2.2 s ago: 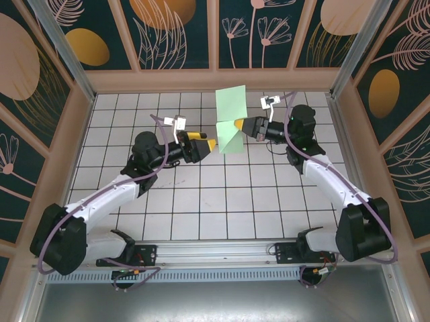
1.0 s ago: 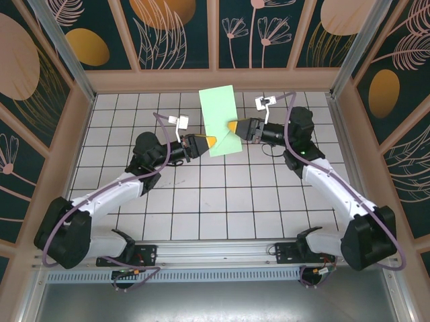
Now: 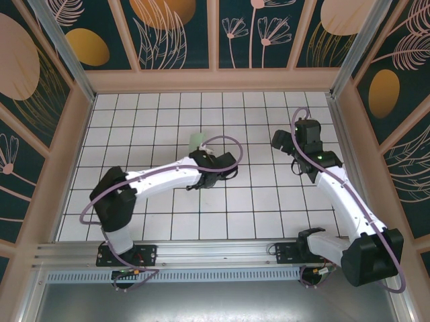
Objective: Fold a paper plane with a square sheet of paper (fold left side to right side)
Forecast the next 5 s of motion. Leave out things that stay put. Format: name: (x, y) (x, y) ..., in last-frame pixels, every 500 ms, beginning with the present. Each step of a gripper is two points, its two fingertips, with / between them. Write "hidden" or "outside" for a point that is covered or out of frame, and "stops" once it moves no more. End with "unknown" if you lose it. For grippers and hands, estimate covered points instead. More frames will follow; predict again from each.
green paper sheet: (198, 157) (202, 167) (210, 171) (216, 170) stops
robot's left gripper: (191, 172)/(191, 173) (200, 181)/(200, 181) (214, 182)/(218, 184) (220, 168)/(231, 172) (191, 164)/(201, 162) (194, 165)/(203, 163) (196, 170)/(205, 167) (199, 175)/(207, 173) (199, 175)/(207, 172) (199, 175)/(207, 172) (203, 174)/(210, 172)
robot's right gripper: (280, 137)/(302, 144) (280, 140)/(301, 147) (277, 146)/(298, 153) (267, 153)/(286, 160) (231, 151)/(244, 155) (220, 150)/(231, 153) (219, 150)/(229, 151) (219, 149)/(228, 150) (217, 153)/(227, 154) (219, 158)/(225, 159) (222, 158)/(225, 158)

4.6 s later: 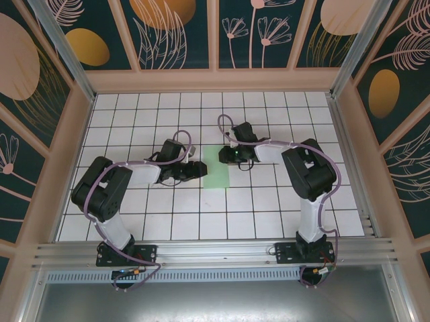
robot's left gripper: (199, 175)/(208, 172) (204, 174)/(212, 172) (202, 172)/(211, 170) (203, 164)/(213, 162) (201, 163)/(212, 161) (203, 165)/(213, 163) (206, 167)/(216, 165) (200, 168)/(211, 165) (197, 169)/(208, 166) (197, 171)/(207, 168) (201, 176)/(211, 173)
robot's right gripper: (221, 158)/(225, 158) (222, 158)/(225, 158) (222, 158)/(225, 158) (223, 158)/(225, 158) (223, 158)/(225, 158) (222, 158)/(225, 158) (222, 159)/(225, 158) (222, 158)/(226, 158) (221, 159)/(225, 159) (224, 170)/(227, 170) (226, 170)/(228, 170)

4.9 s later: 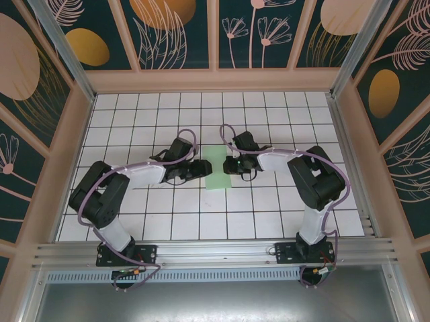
robot's left gripper: (201, 174)/(211, 171) (201, 179)/(213, 174) (202, 184)/(213, 179) (204, 185)/(214, 181) (206, 184)/(215, 180) (208, 183)/(213, 180) (211, 181)/(212, 180) stops
robot's right gripper: (226, 170)/(228, 170) (226, 170)/(228, 170) (226, 170)/(227, 170) (226, 170)/(228, 170) (226, 170)/(227, 170) (225, 170)/(227, 170) (226, 165)/(235, 164) (219, 195)/(229, 184) (216, 192)/(223, 180) (215, 188)/(220, 180) (223, 190)/(230, 179)

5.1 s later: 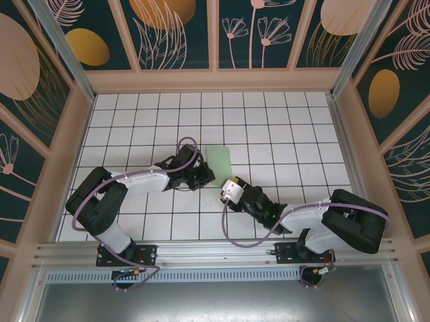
robot's left gripper: (213, 179)/(214, 178) (213, 179)/(214, 178) (213, 179)/(214, 178) (212, 180)/(216, 177) (198, 175)/(207, 170) (214, 144)/(218, 143) (219, 154)/(222, 154) stops
robot's right gripper: (223, 191)/(231, 180) (218, 192)/(225, 181) (215, 189)/(220, 181) (217, 184)/(217, 184) (218, 186)/(219, 185) (219, 185)/(219, 185) (219, 185)/(219, 185) (220, 178)/(220, 178) (224, 178)/(224, 178) (227, 175)/(227, 174) (228, 173)/(228, 173)

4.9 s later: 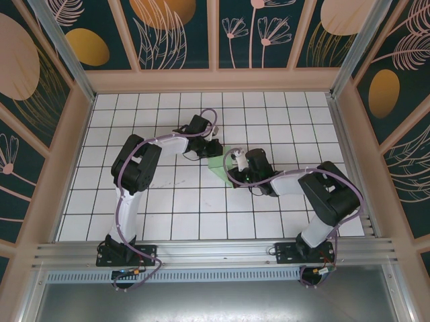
robot's left gripper: (220, 154)/(222, 154) (220, 154)/(222, 154) (220, 154)/(222, 154) (220, 154)/(222, 154) (220, 154)/(222, 154) (220, 154)/(222, 154) (220, 154)/(222, 154) (220, 154)/(222, 154) (220, 154)/(222, 154) (218, 152)/(223, 151) (208, 148)/(210, 148)

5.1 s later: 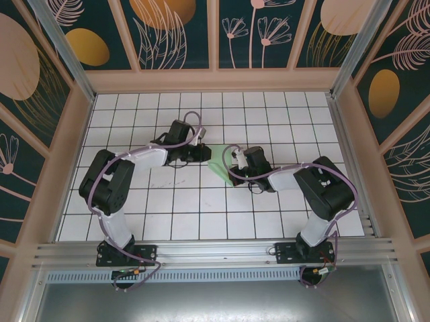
robot's left gripper: (210, 156)/(212, 155) (219, 165)/(221, 165) (218, 166)/(220, 166) (217, 168)/(218, 168) (217, 168)/(218, 168) (217, 168)/(218, 168) (217, 168)/(218, 168) (216, 168)/(218, 168) (216, 168)/(218, 168) (215, 167)/(217, 167) (222, 172)/(223, 172)
robot's right gripper: (229, 173)/(230, 173) (229, 173)/(230, 173) (229, 173)/(230, 173) (229, 173)/(230, 173) (230, 165)/(236, 164) (223, 176)/(225, 175) (223, 181)/(225, 180) (224, 181)/(226, 181) stops

